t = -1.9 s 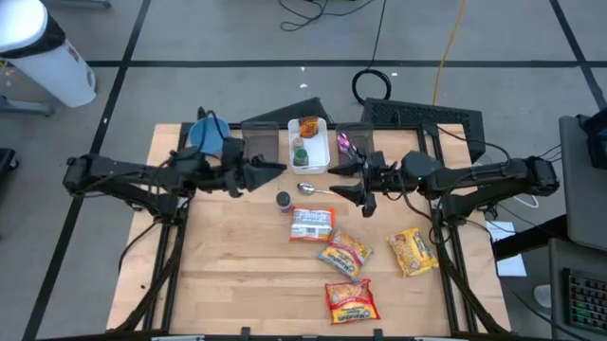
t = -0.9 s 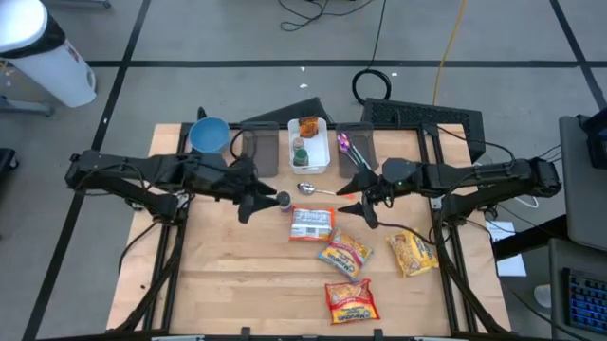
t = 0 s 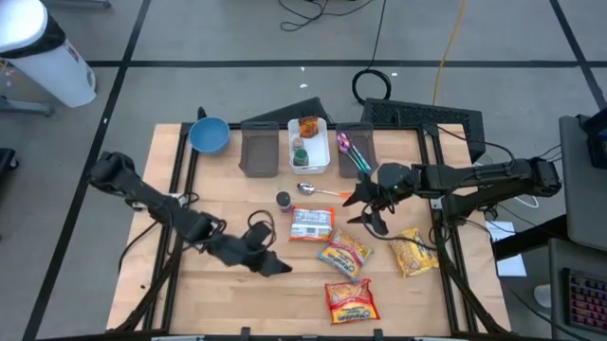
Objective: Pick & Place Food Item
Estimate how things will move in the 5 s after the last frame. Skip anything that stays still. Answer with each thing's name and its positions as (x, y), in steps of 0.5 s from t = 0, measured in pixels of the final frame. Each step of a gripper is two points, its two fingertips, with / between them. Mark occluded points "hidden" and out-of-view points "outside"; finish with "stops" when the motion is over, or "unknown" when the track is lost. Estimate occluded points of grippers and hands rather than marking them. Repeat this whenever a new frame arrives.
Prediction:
robot's left gripper: (286, 268)/(292, 271) (281, 266)/(288, 260) (291, 253)/(297, 245) (292, 246)/(300, 241) (278, 250)/(287, 255) (268, 208)/(276, 215) (256, 231)/(261, 242) (266, 231)/(269, 244) (291, 247)/(294, 260) (289, 240)/(293, 252) (284, 235)/(288, 247)
robot's right gripper: (347, 222)/(343, 208) (347, 222)/(343, 207) (347, 221)/(342, 206) (347, 221)/(342, 206) (348, 222)/(345, 208) (335, 195)/(336, 181) (321, 168)/(330, 159) (307, 171)/(316, 163) (311, 173)/(319, 165) (324, 178)/(331, 171) (324, 178)/(331, 171)

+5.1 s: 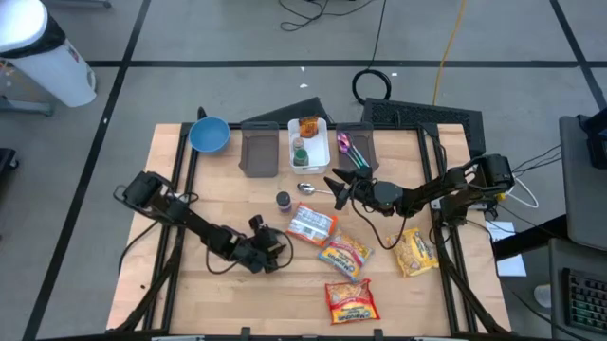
orange ramen packet: (311, 224) (312, 224) (312, 224) (312, 224) (297, 231) (290, 229) (295, 214) (297, 204) stops
robot's left gripper: (282, 233)/(286, 245) (283, 223)/(288, 234) (288, 226)/(292, 235) (290, 233)/(290, 233) (285, 242)/(285, 242) (281, 229)/(281, 229) (288, 207)/(288, 207) (296, 200)/(296, 200) (297, 192)/(297, 192) stops
robot's right gripper: (324, 178)/(331, 171) (324, 178)/(331, 171) (324, 178)/(331, 171) (324, 178)/(331, 171) (322, 188)/(327, 180) (318, 189)/(322, 176) (332, 190)/(333, 172) (324, 196)/(321, 180) (311, 206)/(307, 191) (302, 202)/(299, 187) (298, 195)/(295, 181)

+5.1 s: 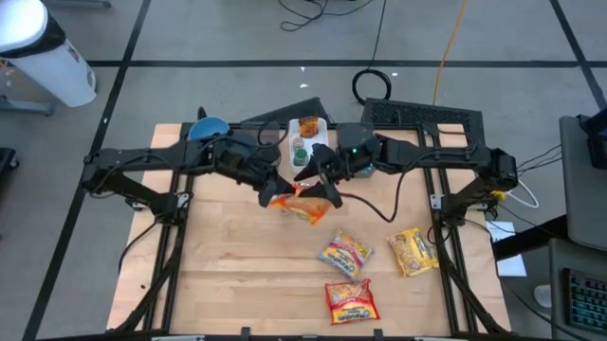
orange ramen packet: (301, 204) (299, 200) (297, 197) (297, 195) (296, 191) (296, 191) (295, 182) (295, 174) stops
robot's left gripper: (296, 191)/(296, 191) (295, 189)/(295, 189) (295, 188)/(295, 188) (297, 187)/(297, 187) (298, 181)/(298, 182) (300, 168)/(300, 173) (269, 149)/(271, 157) (280, 160)/(283, 170) (282, 162)/(284, 174) (282, 162)/(284, 169) (282, 162)/(283, 167)
robot's right gripper: (298, 196)/(295, 182) (298, 194)/(296, 185) (298, 192)/(297, 188) (297, 189)/(297, 189) (297, 188)/(297, 188) (298, 190)/(298, 190) (302, 179)/(302, 179) (298, 165)/(298, 165) (297, 157)/(297, 157) stops

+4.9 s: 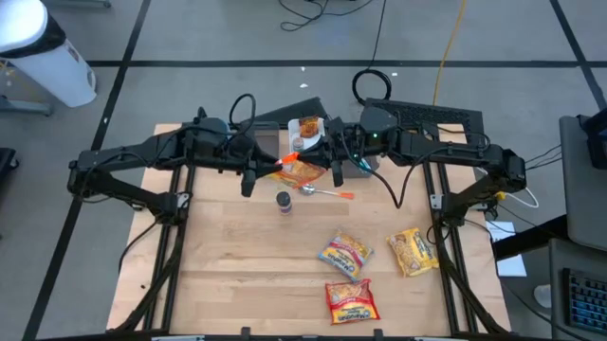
orange ramen packet: (295, 170) (294, 170) (293, 170) (291, 170) (282, 170) (262, 154) (253, 134) (256, 127) (259, 120) stops
robot's left gripper: (282, 163)/(283, 168) (283, 160)/(284, 164) (283, 162)/(283, 162) (283, 162)/(283, 163) (278, 163)/(278, 163) (258, 147)/(258, 147) (247, 123)/(247, 123) (253, 121)/(253, 121) (253, 111)/(253, 111) (256, 107)/(256, 107) (256, 113)/(256, 113)
robot's right gripper: (297, 156)/(297, 156) (297, 156)/(297, 156) (297, 157)/(297, 157) (299, 166)/(297, 158) (313, 162)/(310, 148) (316, 152)/(317, 139) (313, 139)/(319, 130) (315, 140)/(321, 132) (319, 131)/(325, 124) stops

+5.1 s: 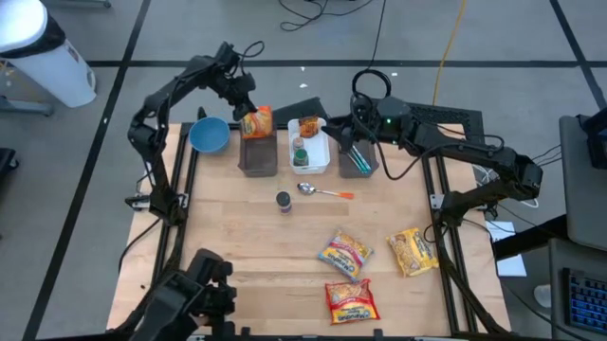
robot's left gripper: (257, 113)/(257, 113) (260, 115)/(260, 115) (262, 115)/(262, 115) (261, 114)/(261, 114) (260, 110)/(261, 114) (258, 106)/(259, 110) (256, 93)/(259, 98) (270, 85)/(273, 89) (303, 111)/(307, 115) (311, 151)/(314, 158) (277, 182)/(278, 191)
robot's right gripper: (322, 128)/(328, 121) (323, 126)/(330, 119) (323, 125)/(330, 119) (323, 125)/(330, 119) (323, 125)/(330, 119) (323, 125)/(330, 119) (323, 126)/(330, 118) (323, 127)/(329, 119) (324, 147)/(329, 141) (334, 157)/(332, 149) (343, 156)/(347, 146)

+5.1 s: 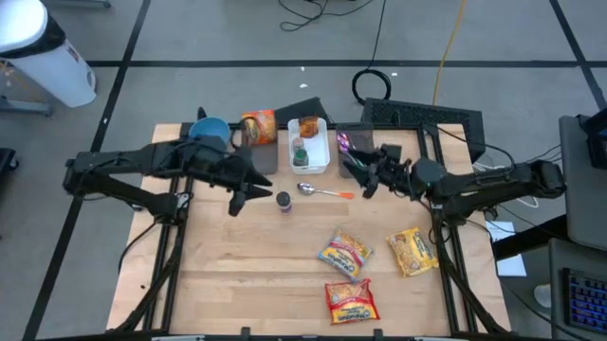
robot's left gripper: (273, 186)/(273, 195) (270, 199)/(270, 206) (276, 187)/(275, 194) (276, 180)/(275, 186) stops
robot's right gripper: (343, 162)/(348, 152) (317, 188)/(326, 175) (315, 195)/(321, 182) (319, 204)/(322, 190) (320, 202)/(325, 190) (321, 196)/(325, 184) (320, 198)/(324, 187) (320, 201)/(324, 192) (321, 199)/(323, 194) (322, 198)/(322, 197) (320, 198)/(320, 198)

